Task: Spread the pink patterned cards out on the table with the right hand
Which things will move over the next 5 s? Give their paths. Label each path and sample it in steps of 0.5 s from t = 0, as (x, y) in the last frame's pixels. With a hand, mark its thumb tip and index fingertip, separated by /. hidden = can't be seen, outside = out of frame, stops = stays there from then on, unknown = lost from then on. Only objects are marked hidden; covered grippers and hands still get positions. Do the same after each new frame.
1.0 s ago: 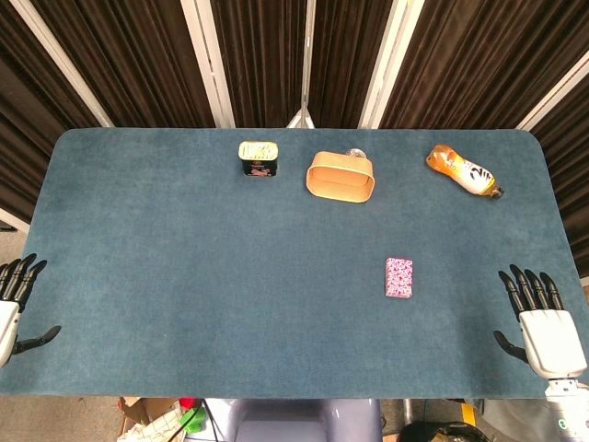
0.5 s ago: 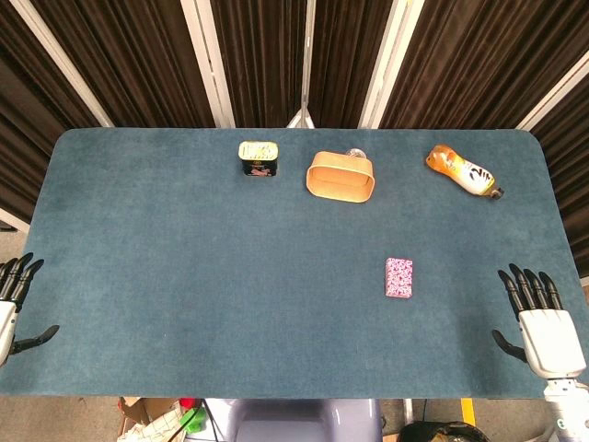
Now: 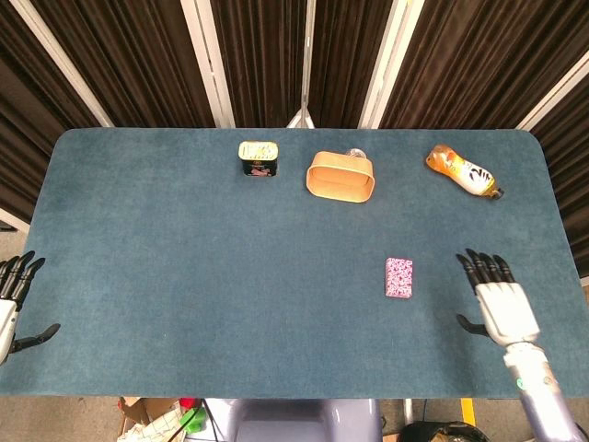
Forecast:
pink patterned card stack: (399, 277) (399, 277) (399, 277) (399, 277) (399, 277) (399, 277) (399, 277) (399, 276) (415, 273) (442, 272) (437, 276)
pink patterned card stack: (399, 278) (399, 278) (399, 278) (399, 278) (399, 278) (399, 278) (399, 278) (399, 277) (415, 274) (442, 273) (436, 277)
right robot hand: (457, 315)/(457, 255) (418, 301)/(412, 244) (400, 296)/(394, 242) (397, 300)/(390, 248) (396, 299)/(390, 247) (394, 298)/(389, 247) (393, 297)/(390, 254) (395, 296)/(393, 254) (412, 292)/(411, 249) (435, 290)/(439, 248) (430, 296)/(433, 246)

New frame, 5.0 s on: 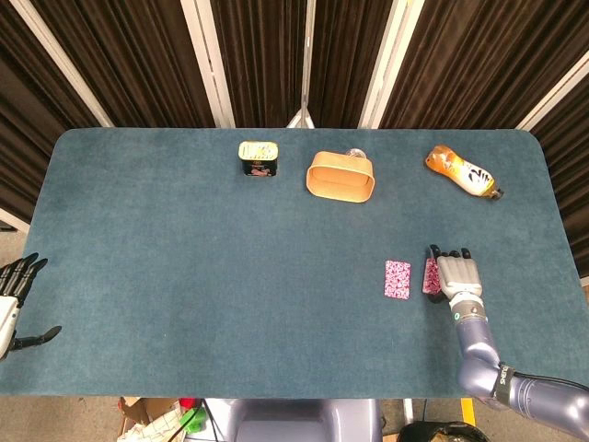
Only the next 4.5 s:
pink patterned card stack: (437, 276) (435, 278) (435, 278) (435, 278) (433, 277) (421, 264) (367, 260) (339, 270) (341, 275) (341, 276)
right robot hand: (430, 296)/(433, 246) (431, 297)/(433, 246) (435, 298)/(437, 247) (437, 298)/(439, 251) (434, 296)/(438, 255) (426, 285)/(425, 242) (375, 280)/(369, 236) (346, 290)/(337, 243) (348, 298)/(338, 245) (350, 304)/(341, 250)

